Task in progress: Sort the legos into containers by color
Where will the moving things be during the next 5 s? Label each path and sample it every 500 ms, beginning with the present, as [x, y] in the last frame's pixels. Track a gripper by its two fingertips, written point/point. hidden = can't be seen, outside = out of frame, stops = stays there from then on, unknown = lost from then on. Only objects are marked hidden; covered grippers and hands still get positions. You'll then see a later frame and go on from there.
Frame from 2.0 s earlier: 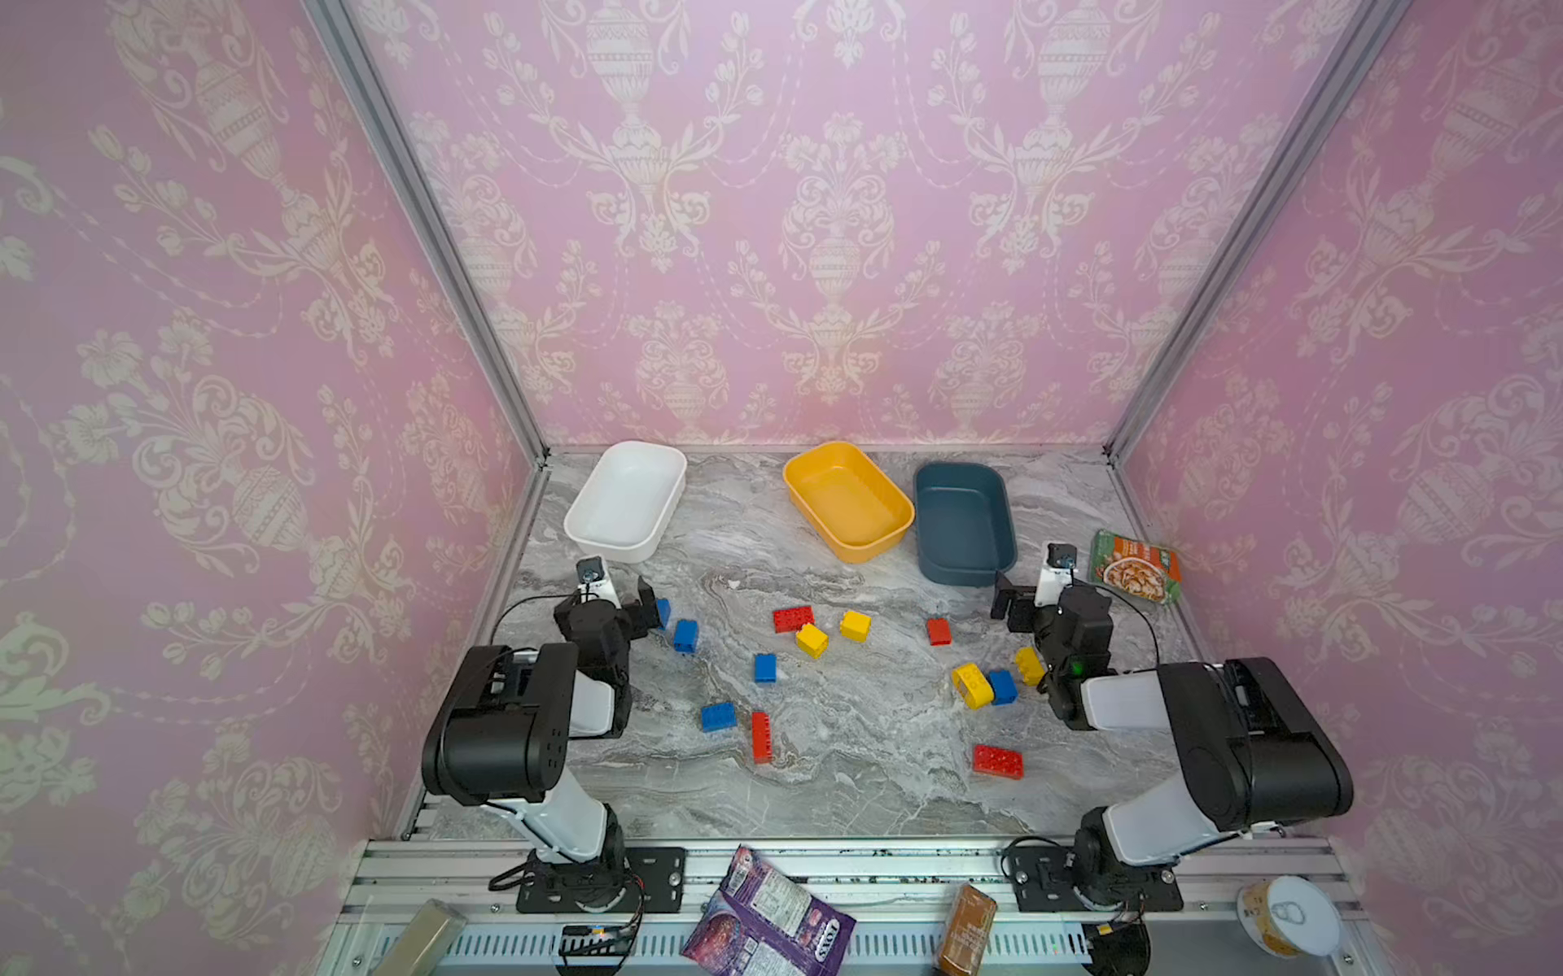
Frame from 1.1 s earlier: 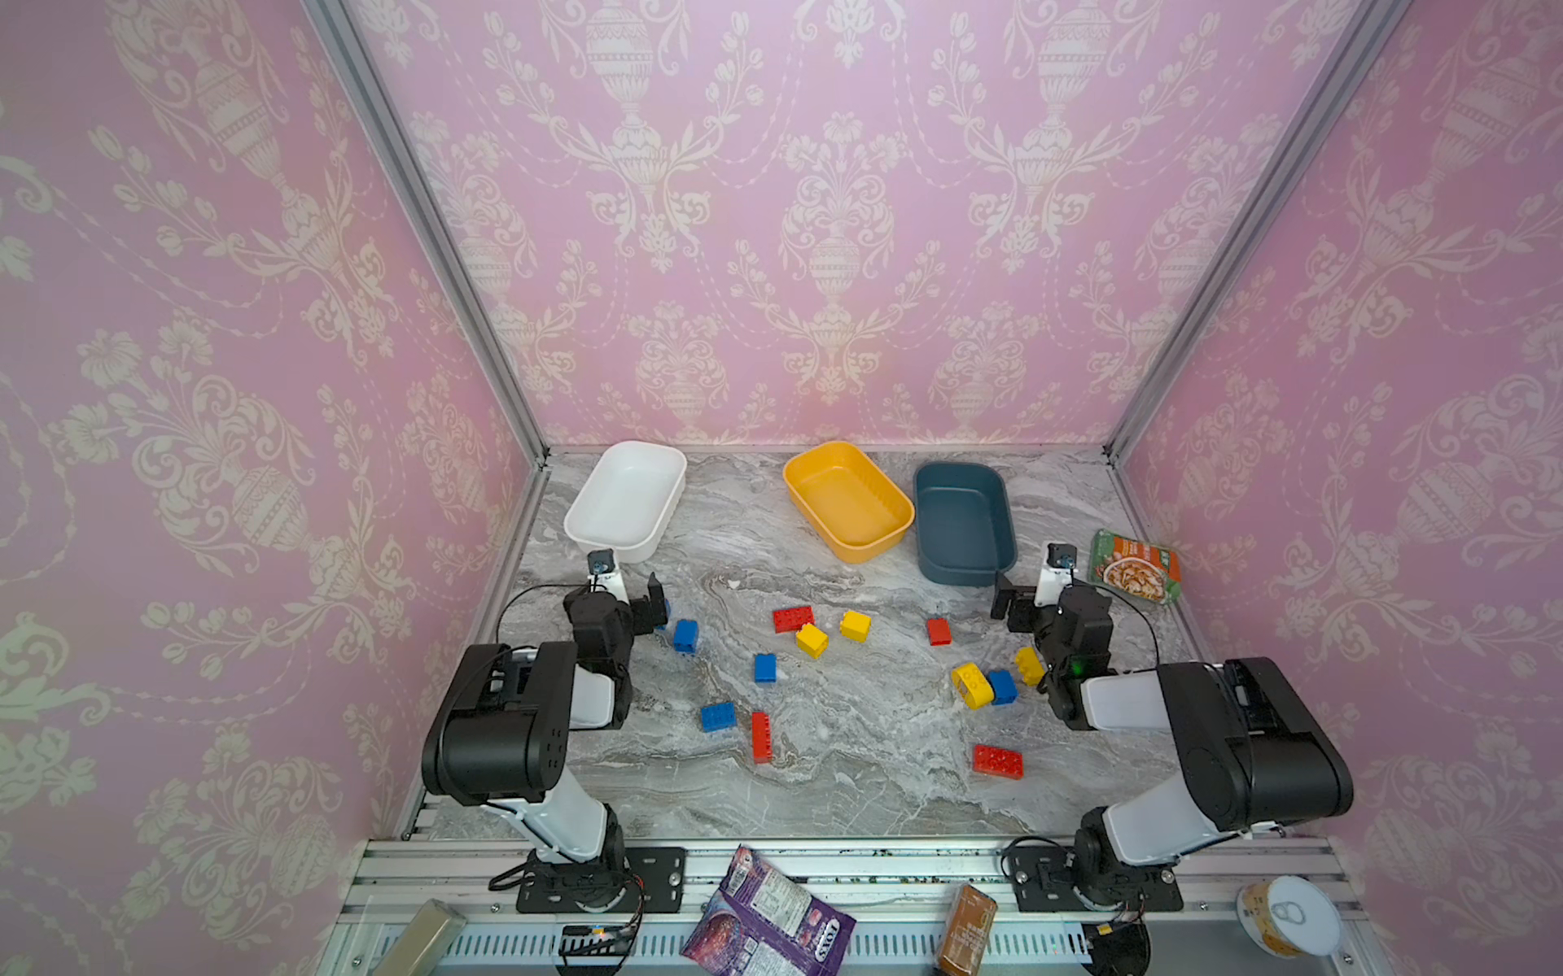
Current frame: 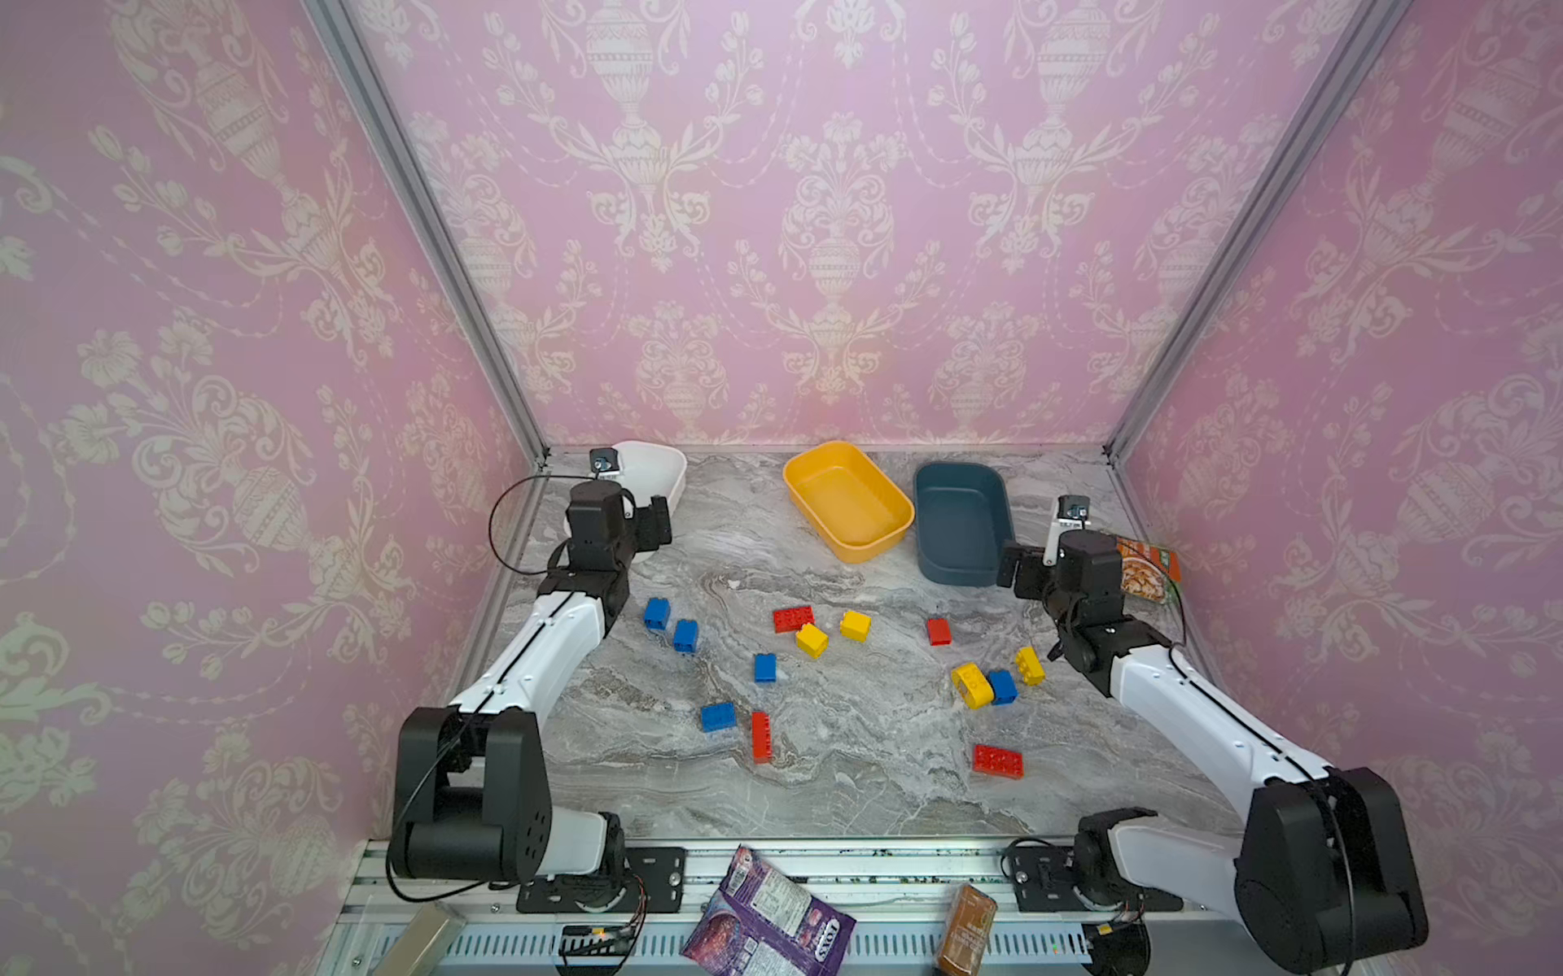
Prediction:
white plastic tub: [628, 498] [628, 498] [628, 498] [628, 498] [641, 504] [681, 517] [710, 523] [726, 526] stops
robot's left gripper: [602, 507]/[659, 501] [658, 489]/[692, 489] [665, 506]/[685, 506] [666, 509]/[672, 509] [678, 510]/[682, 510] [727, 520]/[730, 520] [757, 523]/[761, 522] [772, 527]/[776, 526] [767, 534]/[788, 532] [750, 521]/[785, 515] [705, 539]/[743, 526]
robot's right gripper: [1008, 544]/[1074, 551] [983, 545]/[1047, 548] [974, 551]/[1037, 552] [971, 552]/[1034, 553] [970, 553]/[1032, 554] [969, 553]/[1032, 554] [968, 557]/[1030, 557] [967, 559]/[1030, 559] [944, 545]/[1002, 543] [888, 495]/[938, 490] [872, 482]/[906, 475]

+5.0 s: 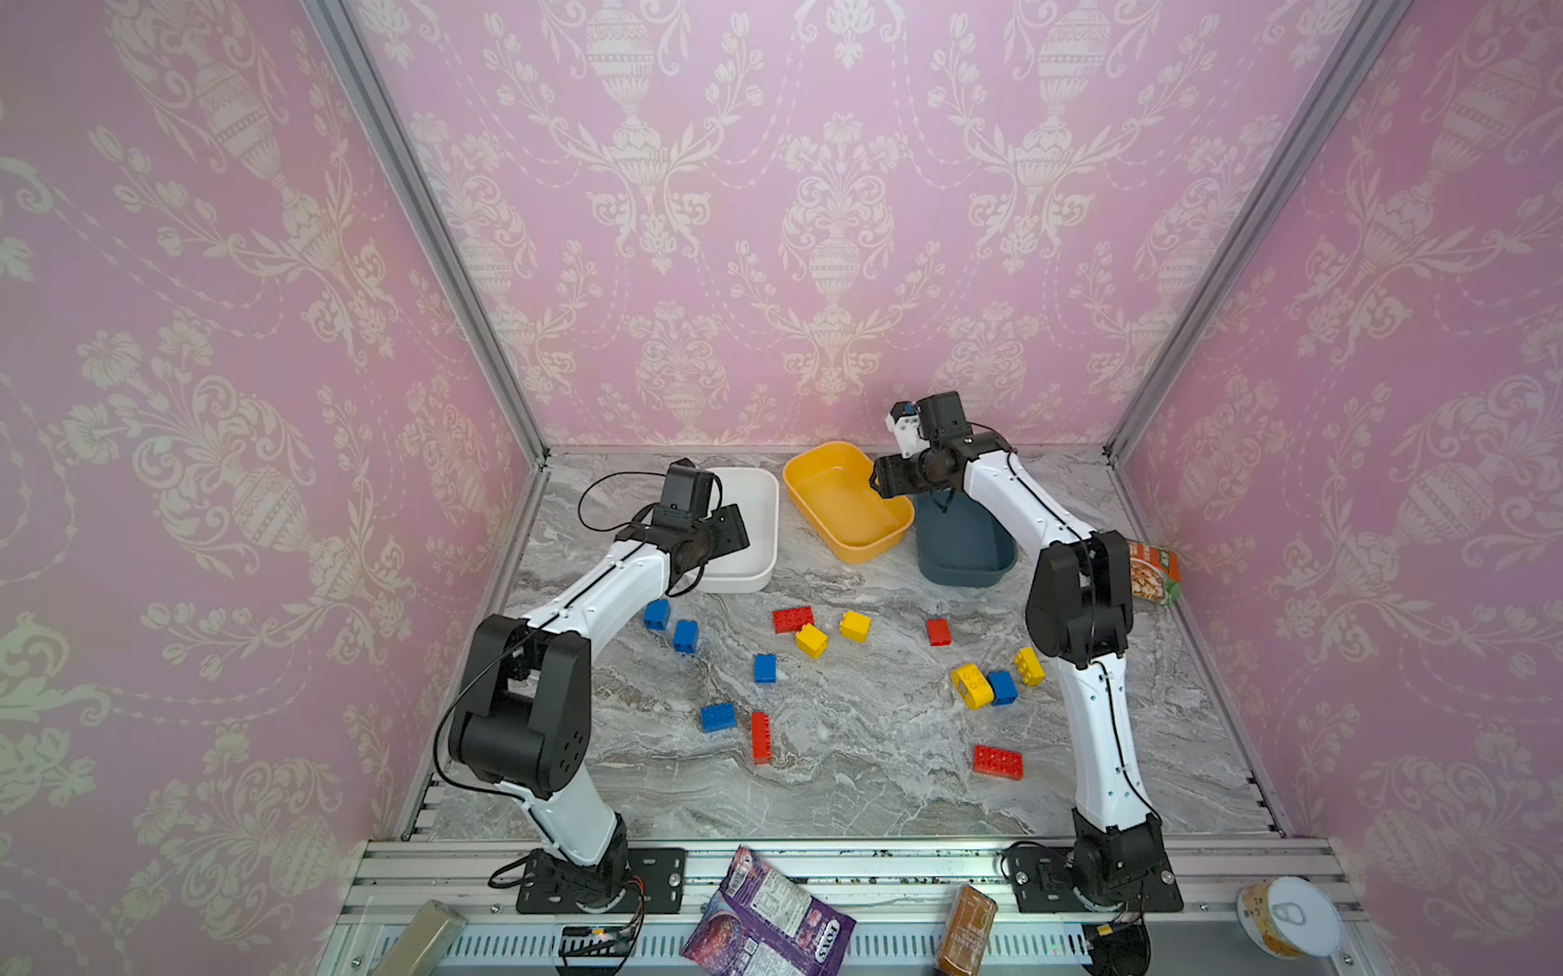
yellow plastic tub: [847, 500] [847, 500] [837, 503] [833, 505] [834, 507] [839, 516] [834, 521] [828, 525] stops
robot's right gripper: [872, 482]/[906, 475] [869, 494]/[900, 488] [866, 520]/[886, 515] [878, 512]/[887, 509] [883, 510]/[887, 509] [893, 525]/[897, 524] [884, 538]/[887, 538] [876, 542]/[880, 542] [871, 543]/[875, 543] [861, 546]/[878, 547] [921, 493]/[950, 497]

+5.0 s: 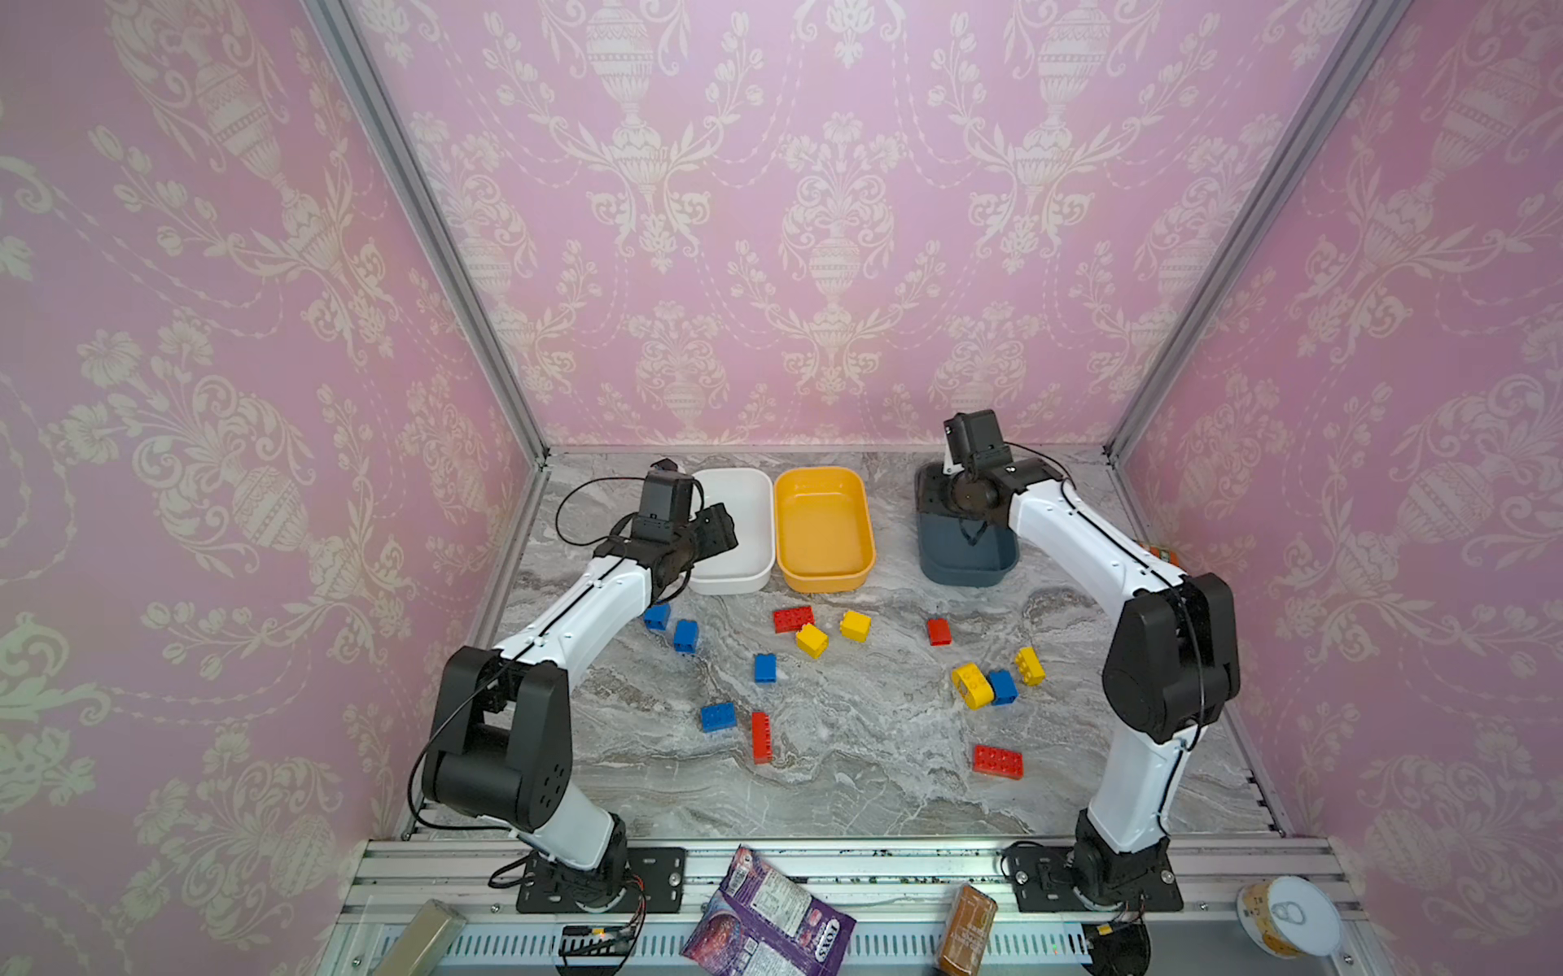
dark teal plastic tub: [965, 522] [965, 522] [957, 522] [957, 522] [957, 522] [954, 522] [941, 526] [923, 527] stops
robot's right gripper: [921, 493]/[949, 497] [1021, 512]/[1051, 521] [1012, 535]/[1035, 543] [1011, 514]/[1039, 523] [997, 526]/[1016, 531] [996, 528]/[1002, 529] [984, 529]/[988, 529] [968, 526]/[971, 526] [961, 527]/[964, 527] [953, 521]/[978, 522] [999, 585]/[1035, 591]

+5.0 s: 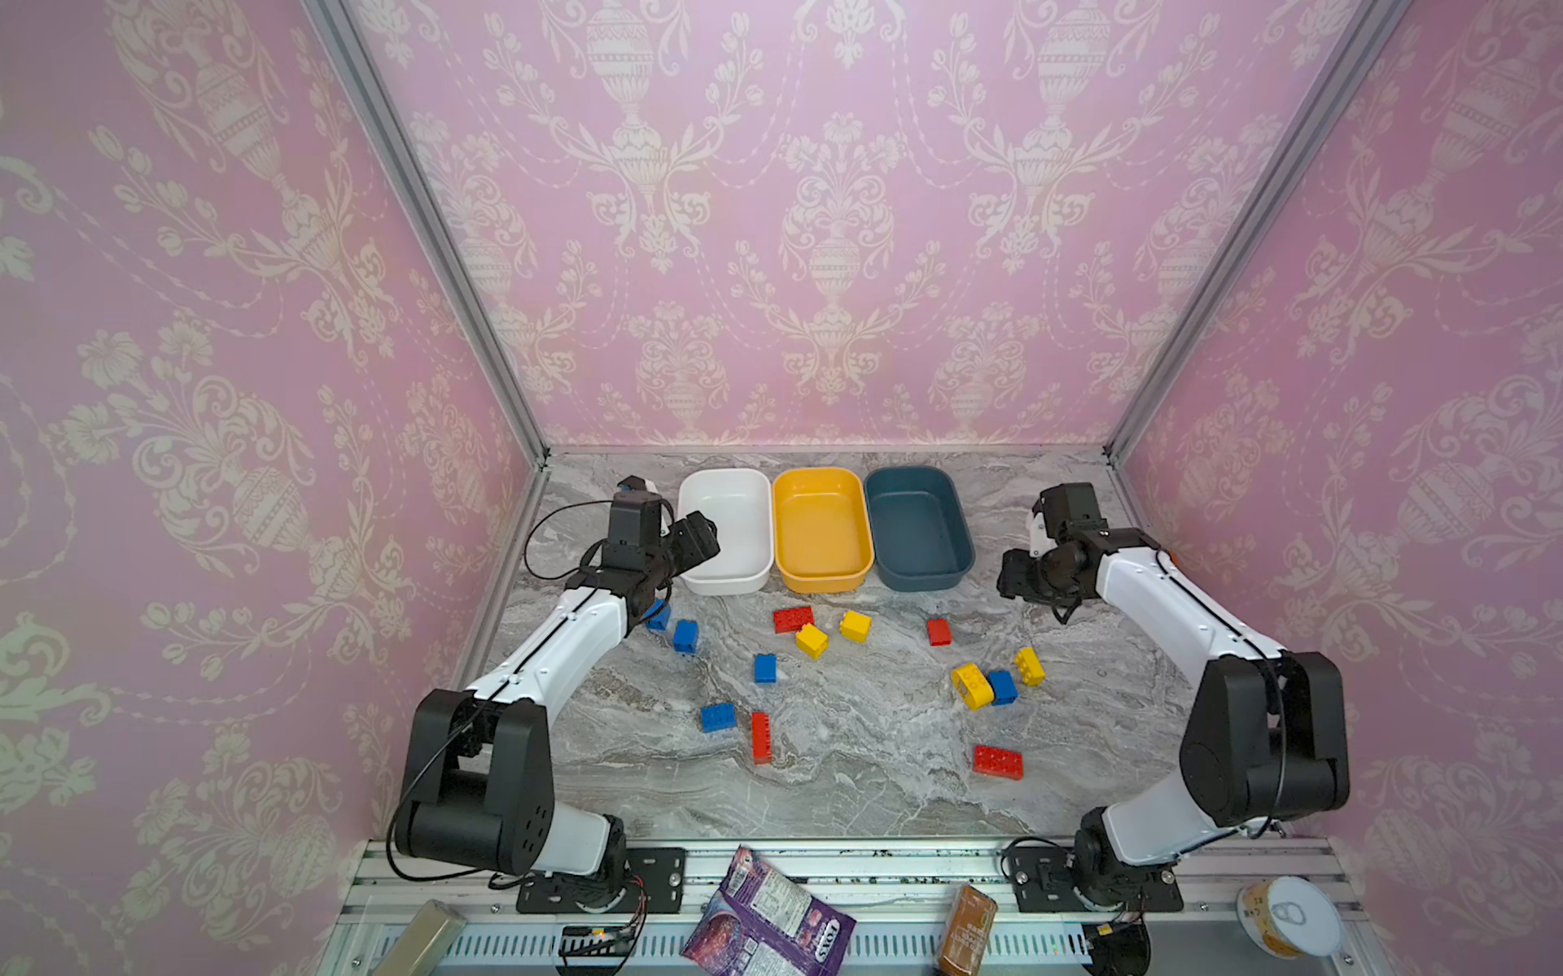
small yellow lego brick: [1028, 664] [1028, 665] [1025, 660] [1009, 628] [994, 597] [943, 538] [927, 542] [908, 542] stops
robot's left gripper: [672, 549]/[713, 527] [675, 548]/[717, 526] [675, 553]/[717, 531] [673, 556]/[715, 534] [672, 569]/[715, 547] [669, 575]/[712, 553] [662, 590]/[706, 567] [651, 600]/[698, 576] [637, 600]/[684, 585] [633, 598]/[675, 593] [636, 611]/[672, 610]
robot's right gripper: [999, 584]/[1035, 591] [1019, 644]/[1052, 652] [1015, 657]/[1043, 663] [1017, 662]/[1031, 665] [990, 598]/[1004, 600] [934, 519]/[947, 521] [916, 525]/[939, 526] [916, 520]/[945, 522] [920, 543]/[962, 547] [925, 577]/[973, 581] [923, 584]/[971, 590]

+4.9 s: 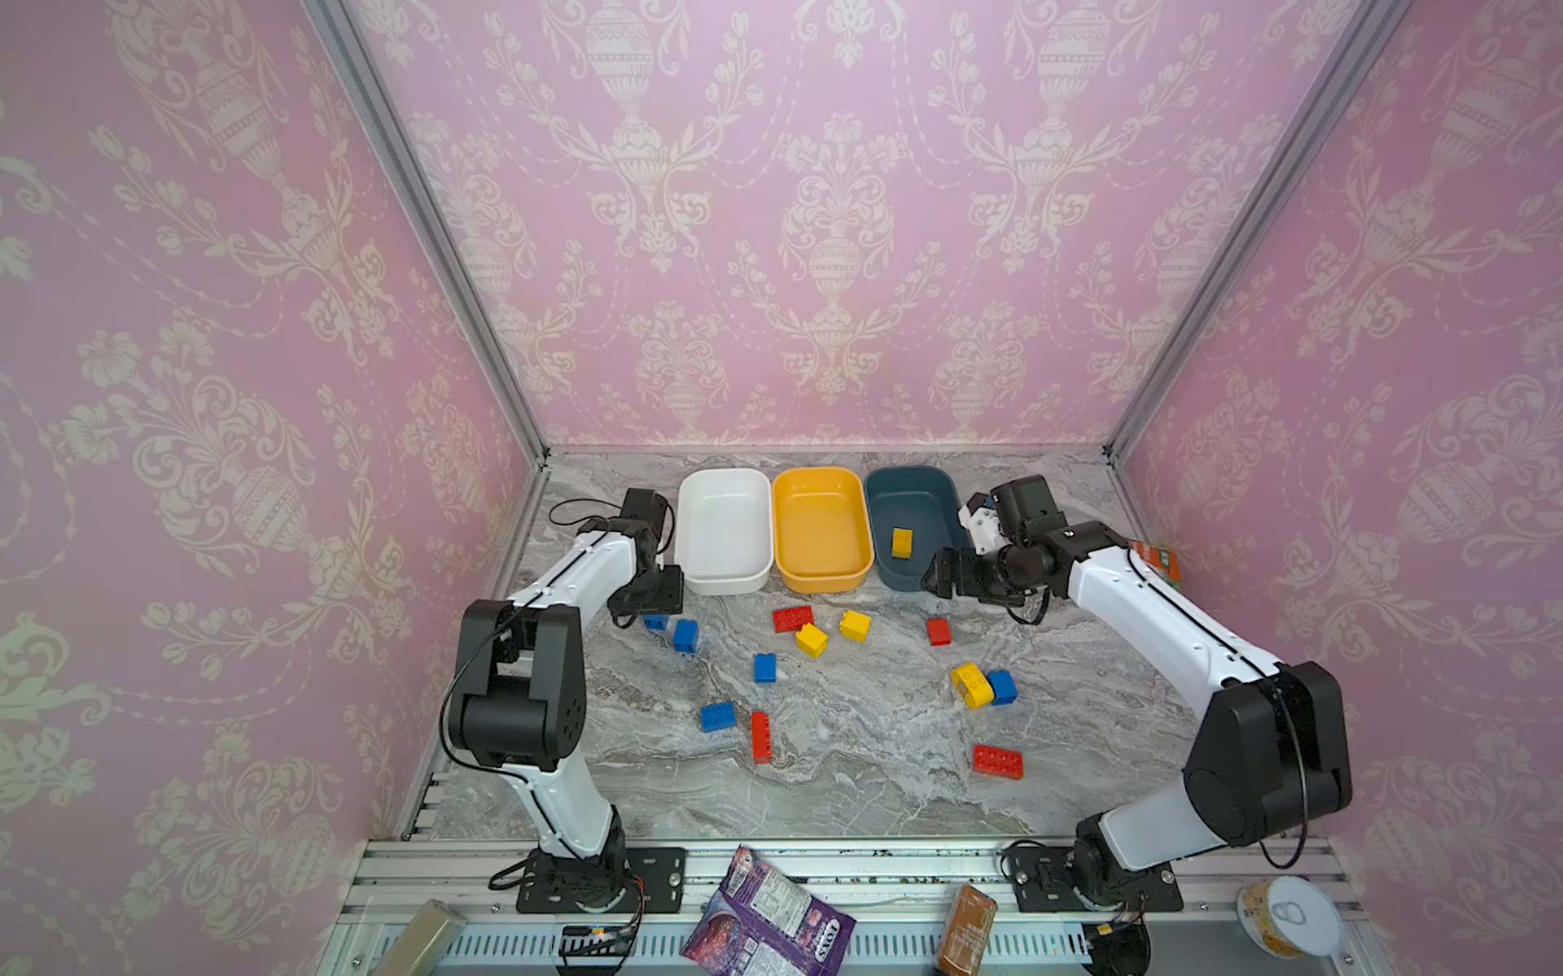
blue lego brick: [657, 612] [657, 617] [659, 615] hidden hidden [728, 554] [728, 554] [728, 554] hidden hidden hidden
robot's left gripper: [637, 610]/[674, 608] [642, 617]/[671, 615] [651, 617]/[670, 615] [645, 588]/[665, 586] [704, 531]/[723, 530] [710, 534]/[738, 533] [707, 532]/[741, 531] [702, 536]/[741, 531] [698, 549]/[740, 540] stops
robot's right gripper: [923, 584]/[971, 590] [923, 588]/[971, 595] [927, 593]/[975, 604] [926, 592]/[973, 603] [925, 589]/[971, 600] [928, 591]/[975, 603] [928, 592]/[975, 604] [932, 614]/[984, 621] [929, 656]/[980, 652] [936, 679]/[983, 673] [941, 684]/[976, 679]

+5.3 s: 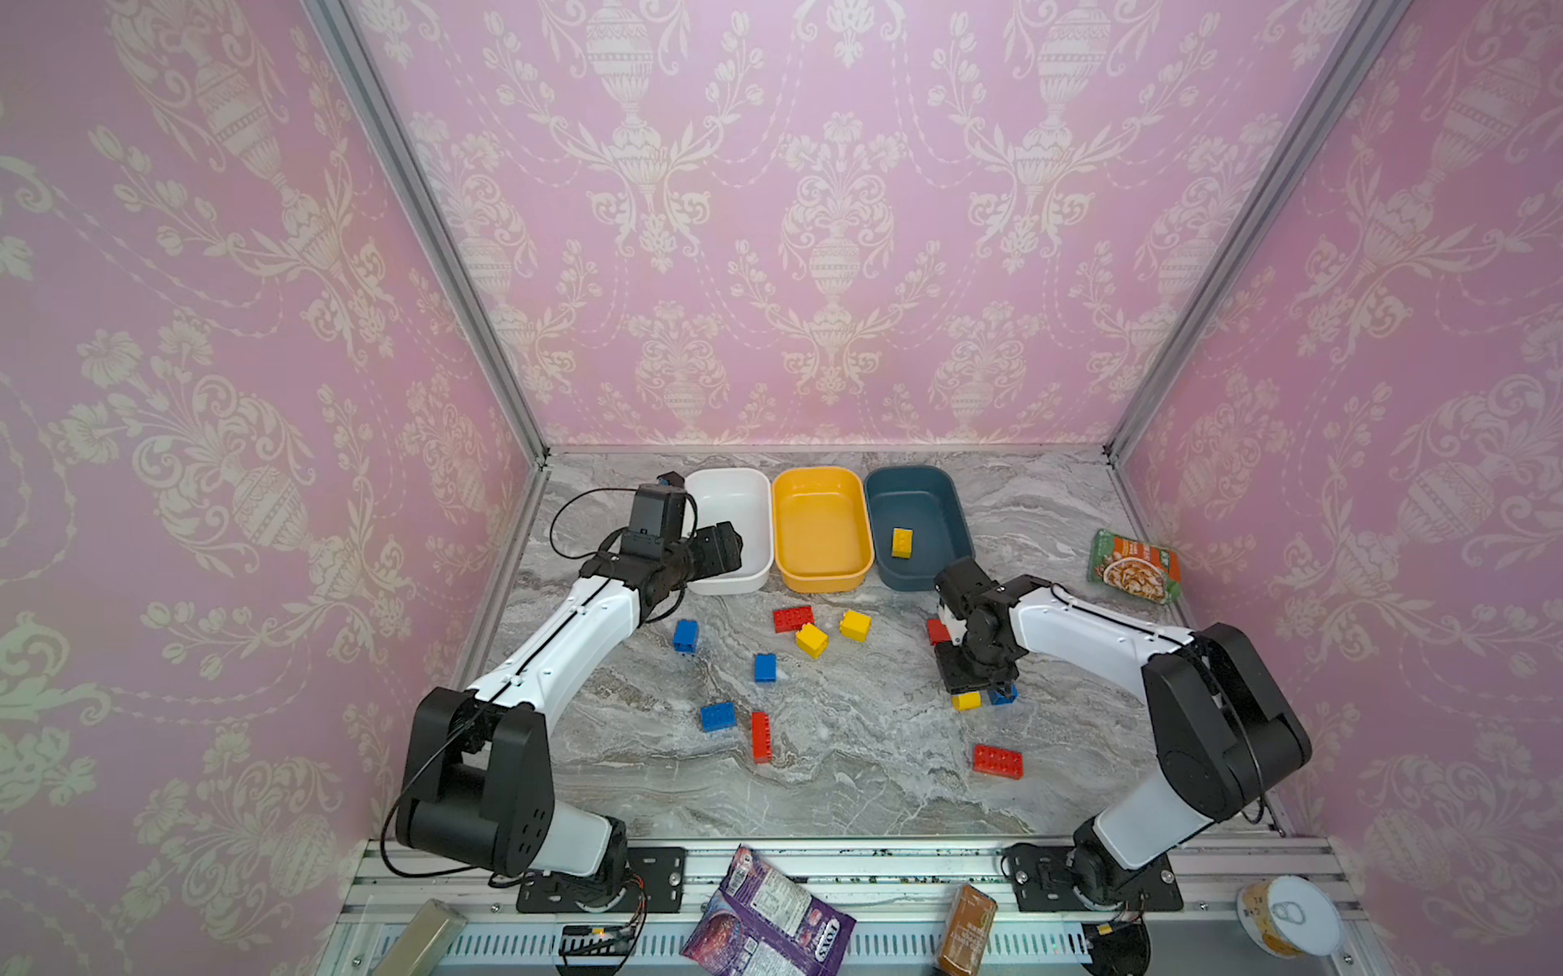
large yellow lego brick: [965, 691] [960, 663] [944, 580] [933, 534] [935, 544] [935, 544] [935, 544] [935, 544] [935, 544] hidden hidden
robot's left gripper: [695, 555]/[741, 543] [689, 567]/[737, 554] [683, 589]/[734, 573] [683, 593]/[734, 576] [681, 595]/[733, 577] [680, 594]/[733, 576] [680, 593]/[733, 575] [682, 595]/[735, 577] [678, 612]/[730, 592] stops
robot's right gripper: [949, 688]/[971, 684] [946, 662]/[966, 659] [934, 563]/[953, 561] [920, 526]/[938, 525] [910, 528]/[942, 526] [914, 524]/[946, 522] [922, 548]/[963, 548] [930, 607]/[973, 607] [916, 637]/[957, 633] [921, 636]/[954, 631] [930, 635]/[948, 632]

